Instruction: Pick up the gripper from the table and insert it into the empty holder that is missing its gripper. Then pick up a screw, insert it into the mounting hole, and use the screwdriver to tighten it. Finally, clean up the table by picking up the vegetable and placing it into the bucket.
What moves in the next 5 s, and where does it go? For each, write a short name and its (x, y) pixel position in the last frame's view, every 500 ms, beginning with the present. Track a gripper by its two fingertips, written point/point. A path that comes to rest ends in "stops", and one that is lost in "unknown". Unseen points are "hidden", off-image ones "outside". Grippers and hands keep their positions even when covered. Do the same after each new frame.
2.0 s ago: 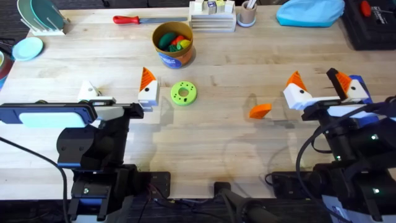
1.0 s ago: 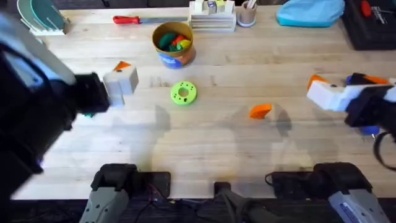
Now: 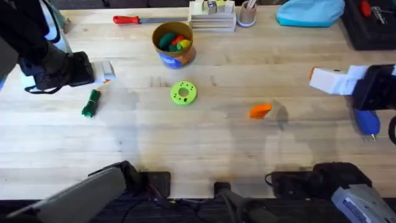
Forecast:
left gripper: (57, 83)/(110, 81) (83, 72)/(144, 74) (109, 58)/(175, 65) (135, 39)/(204, 55) (161, 20)/(233, 45) (152, 71)/(212, 94) (160, 84)/(212, 106) (160, 84)/(212, 106) (160, 84)/(212, 106) (162, 84)/(214, 108) (166, 85)/(217, 111)
right gripper: (313, 68)/(353, 69) (313, 68)/(353, 69) (313, 68)/(353, 69) (313, 68)/(353, 69) (313, 68)/(353, 69) (313, 68)/(353, 69) (313, 68)/(353, 69) (313, 68)/(353, 69) (314, 65)/(353, 67) (293, 85)/(323, 79) (257, 121)/(272, 101)

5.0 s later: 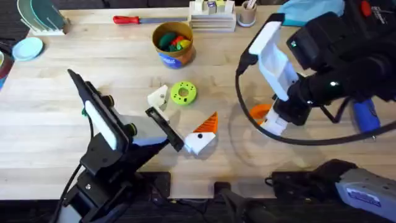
orange gripper finger: (260, 111) (260, 108) (256, 97) (225, 81) (201, 93) (189, 94) (179, 95) (175, 96) (176, 97) (180, 99) (178, 99)
left gripper: (166, 85)/(217, 111) (171, 87)/(220, 118) (174, 89)/(223, 121) (174, 89)/(223, 122) (173, 88)/(222, 121) (171, 87)/(220, 117) (168, 86)/(218, 114) (167, 86)/(217, 112) (168, 86)/(218, 113) (182, 89)/(222, 120) (195, 94)/(219, 119)
right gripper: (257, 121)/(272, 101) (258, 113)/(266, 103) (255, 98)/(259, 94) (226, 79)/(230, 79) (203, 89)/(206, 94) (192, 89)/(195, 95) (181, 89)/(185, 96) (174, 89)/(178, 97) (172, 89)/(179, 100) (175, 87)/(184, 101) (181, 79)/(191, 91)

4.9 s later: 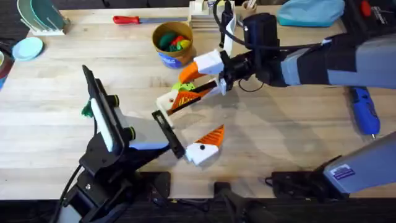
orange gripper finger: (183, 100) (157, 93) (130, 86) (121, 88) (112, 89) (105, 90) (105, 90) (105, 90) (112, 91) (144, 95) (177, 100)
green screw holder ring: (184, 93) (184, 93) (184, 93) (184, 93) (184, 93) (184, 93) (183, 93) (190, 91) (203, 84) stops
left gripper: (201, 96)/(224, 124) (171, 85)/(200, 101) (142, 74)/(176, 78) (132, 75)/(167, 77) (121, 76)/(158, 75) (113, 77)/(150, 74) (113, 77)/(150, 74) (113, 77)/(150, 74) (121, 78)/(157, 79) (158, 86)/(187, 101) (195, 94)/(218, 123)
right gripper: (180, 81)/(189, 94) (186, 74)/(198, 83) (191, 68)/(207, 72) (187, 78)/(201, 83) (184, 88)/(195, 93) (181, 97)/(190, 102) (184, 98)/(188, 101) (190, 97)/(193, 98) (203, 87)/(206, 89) (208, 77)/(212, 79) (214, 66)/(217, 68)

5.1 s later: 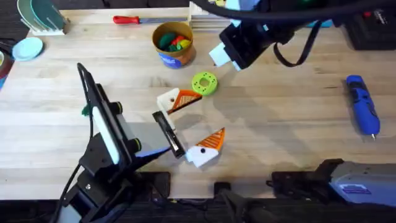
left gripper: (202, 96)/(225, 127) (207, 103)/(228, 134) stops
right gripper: (215, 64)/(218, 66) (188, 87)/(192, 90) (177, 102)/(181, 104) (177, 102)/(180, 105) (176, 103)/(180, 105) (176, 102)/(180, 105) (177, 103)/(180, 105) (177, 103)/(180, 106) (175, 106)/(181, 101) (188, 101)/(203, 81) (237, 99)/(256, 72)

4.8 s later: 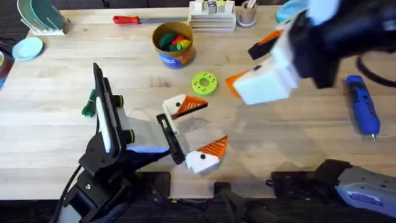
orange gripper finger: (188, 105) (188, 105) (196, 117) (197, 120) stops
small black screw: (178, 104) (178, 104) (184, 117) stops
blue electric screwdriver: (363, 107) hidden (363, 107) (363, 107) (363, 107) (363, 107) (363, 107) (361, 106) (360, 102) (369, 83) (358, 65)
left gripper: (208, 103)/(228, 135) (208, 103)/(228, 135) (215, 114)/(220, 122) (216, 116)/(217, 118) stops
right gripper: (226, 80)/(249, 53) (253, 128)/(265, 99) (257, 147)/(264, 115) (274, 97)/(289, 81) (322, 79)/(349, 80) (341, 86)/(370, 87) (344, 96)/(373, 93) (340, 97)/(366, 93) (348, 87)/(367, 89) (369, 61)/(387, 70) (374, 29)/(387, 39)

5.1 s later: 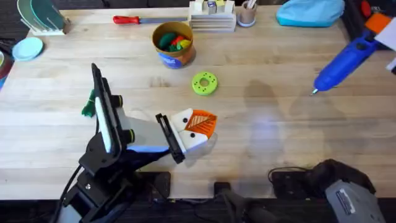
blue electric screwdriver: (348, 60) (314, 40) (229, 45) (204, 46) (194, 50) (190, 55) (188, 56) (191, 54) (193, 53) (191, 56) (190, 58)
right gripper: (366, 24)/(380, 34) (341, 2)/(355, 4) (224, 28)/(243, 14) (194, 39)/(211, 26) (181, 49)/(197, 34) (177, 54)/(192, 39) (176, 53)/(191, 38) (179, 52)/(194, 37) (181, 52)/(195, 37) (178, 54)/(193, 39) (178, 55)/(192, 40)

